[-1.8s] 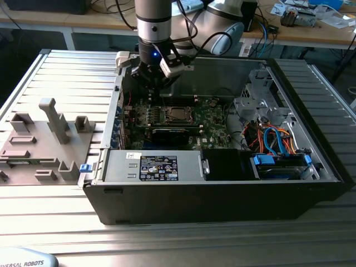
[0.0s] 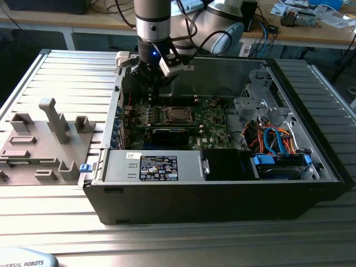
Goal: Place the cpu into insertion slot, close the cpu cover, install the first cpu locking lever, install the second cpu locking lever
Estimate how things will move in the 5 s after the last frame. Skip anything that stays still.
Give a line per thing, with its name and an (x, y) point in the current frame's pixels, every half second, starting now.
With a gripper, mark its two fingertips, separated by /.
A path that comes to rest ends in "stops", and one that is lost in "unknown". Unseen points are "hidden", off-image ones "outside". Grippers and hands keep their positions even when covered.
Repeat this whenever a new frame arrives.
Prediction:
gripper: (157, 97)/(157, 97) (157, 95)/(157, 95) (157, 93)/(157, 93) (157, 93)/(157, 93) (157, 93)/(157, 93) (159, 93)/(159, 93) (161, 93)/(161, 93) (162, 93)/(162, 93) stops

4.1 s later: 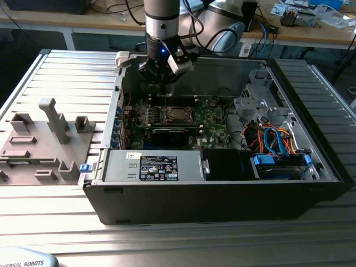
metal CPU locking lever: (165, 100) (166, 100) (167, 100) (172, 101) (176, 102) stops
gripper: (163, 94)/(163, 94) (164, 94)/(164, 94) (165, 94)/(165, 94) (166, 94)/(166, 94) (166, 94)/(166, 94) (167, 94)/(167, 94) (169, 94)/(169, 94) (170, 94)/(170, 94) stops

